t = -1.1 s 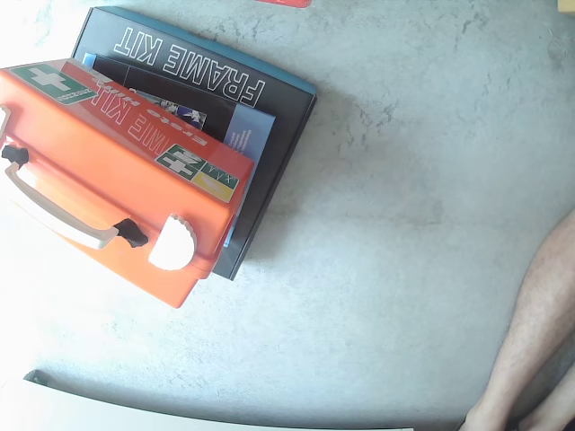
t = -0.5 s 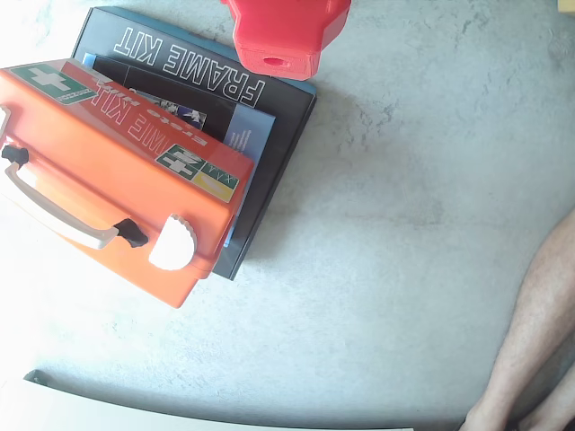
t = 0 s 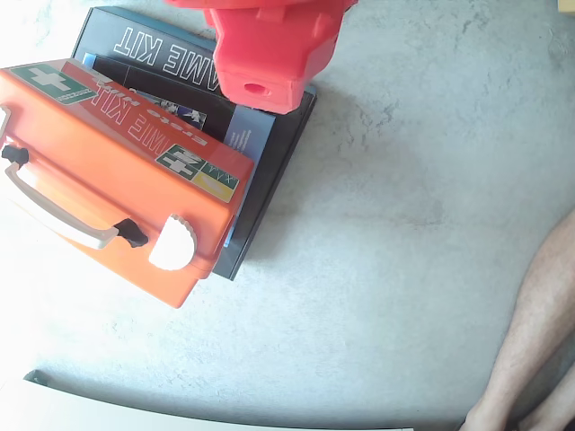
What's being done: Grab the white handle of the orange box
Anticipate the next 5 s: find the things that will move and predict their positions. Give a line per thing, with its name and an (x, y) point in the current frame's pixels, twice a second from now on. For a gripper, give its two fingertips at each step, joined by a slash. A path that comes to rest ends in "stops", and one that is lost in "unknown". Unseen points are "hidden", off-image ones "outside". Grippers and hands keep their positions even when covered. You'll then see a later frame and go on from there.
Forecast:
orange first aid box with white handle: (122, 179) (122, 179) (122, 179) (122, 179) (122, 179) (122, 179) (122, 179) (122, 180) (122, 180) (124, 183) (131, 191)
red robot gripper: (261, 97)/(270, 58) (193, 152)/(209, 106) (124, 206)/(148, 153) (91, 230)/(118, 174) (80, 233)/(110, 177) (88, 252)/(116, 198) (92, 260)/(118, 208) (88, 261)/(114, 211) (68, 265)/(95, 224) (65, 268)/(81, 249) (67, 277)/(76, 267)

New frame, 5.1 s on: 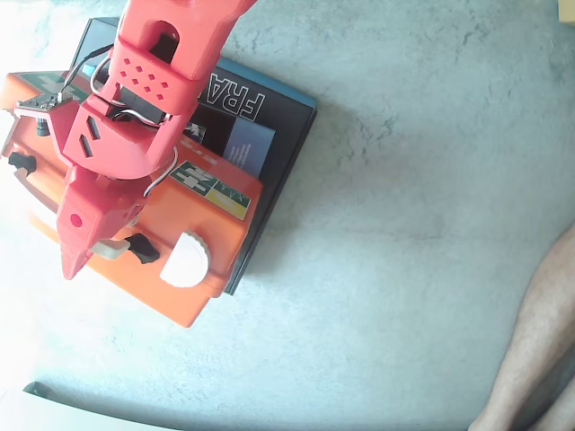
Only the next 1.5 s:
orange first aid box with white handle: (133, 193) (167, 193) (200, 193) (220, 193)
red robot gripper: (67, 279)/(75, 271) (42, 308)/(54, 299) (17, 337)/(33, 328) (2, 355)/(20, 345)

